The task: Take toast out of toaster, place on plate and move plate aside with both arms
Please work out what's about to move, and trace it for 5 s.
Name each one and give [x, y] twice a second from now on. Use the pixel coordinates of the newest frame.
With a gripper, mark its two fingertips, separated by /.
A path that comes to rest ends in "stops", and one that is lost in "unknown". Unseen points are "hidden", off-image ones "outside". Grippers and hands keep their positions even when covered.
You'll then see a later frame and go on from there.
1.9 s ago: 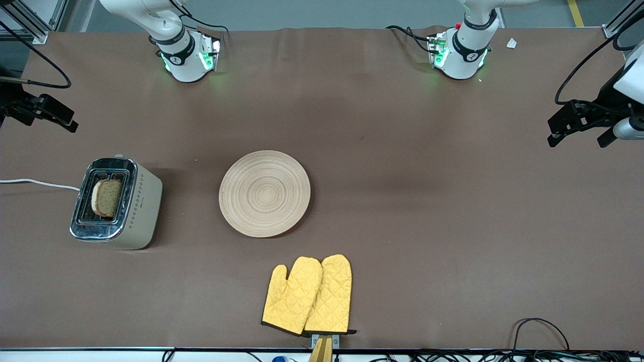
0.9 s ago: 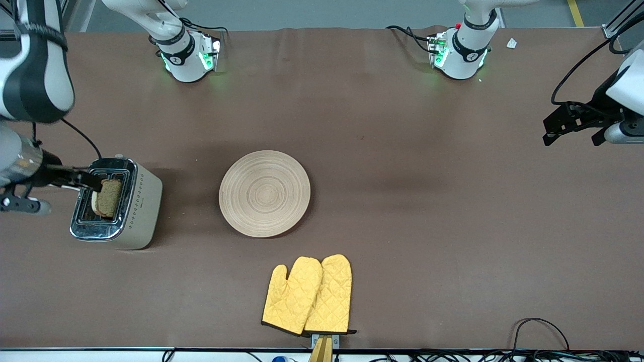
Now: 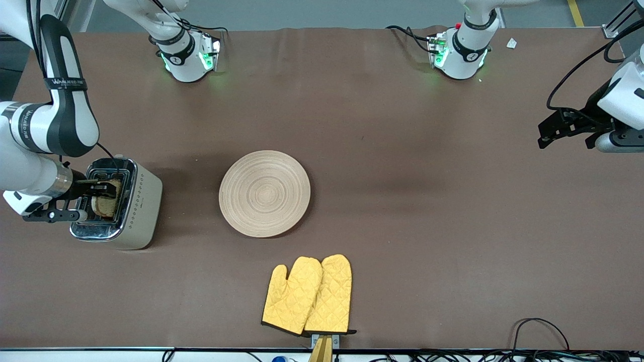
slice of toast: [108, 198] [107, 202] [173, 207] [236, 208] [242, 203] [249, 198] stops
robot's left gripper: [541, 146]/[584, 146] [541, 146]/[584, 146] [541, 146]/[584, 146] [541, 147]/[584, 147] [541, 147]/[584, 147] [521, 145]/[560, 146] [433, 173]/[456, 174] [339, 189]/[359, 191] [300, 192]/[320, 194] [295, 192]/[307, 196] [297, 196]/[299, 197]
robot's right gripper: [90, 194]/[112, 194] [95, 199]/[99, 199] [154, 201]/[158, 200] [246, 200]/[249, 200] [248, 191]/[252, 191] [182, 184]/[203, 183] [86, 183]/[122, 180] [21, 174]/[63, 174] outside/[43, 153] [5, 150]/[50, 150] [3, 148]/[49, 148]

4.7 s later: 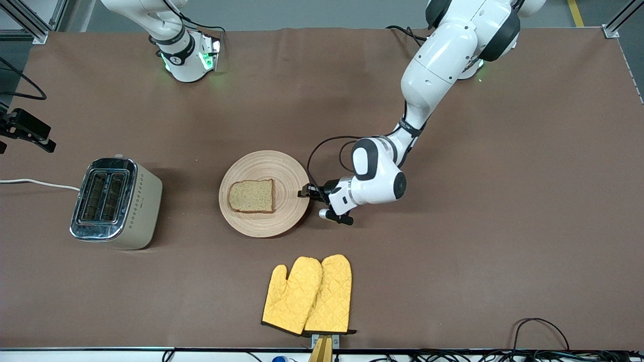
slice of toast: [252, 196] [254, 199] [333, 213] [406, 216] [445, 225] stops
round wooden plate: [265, 193] [266, 197] [348, 211] [421, 215] [460, 223] stops
robot's left gripper: [297, 194]/[303, 196] [299, 201]/[301, 202] [388, 221]/[389, 222] [470, 226]/[471, 227] [501, 228]/[502, 229] [497, 226]/[498, 228] [508, 231]/[522, 243] [493, 223]/[524, 239] [514, 175]/[560, 190] [515, 156]/[560, 162] [512, 140]/[556, 145]
robot's right gripper: [5, 149]/[51, 148] outside/[43, 145] outside/[42, 148] outside/[35, 142] outside/[38, 142] outside/[38, 142] [0, 136]/[45, 138] [1, 129]/[46, 131] [1, 127]/[44, 131] outside/[42, 133] [18, 132]/[61, 134]

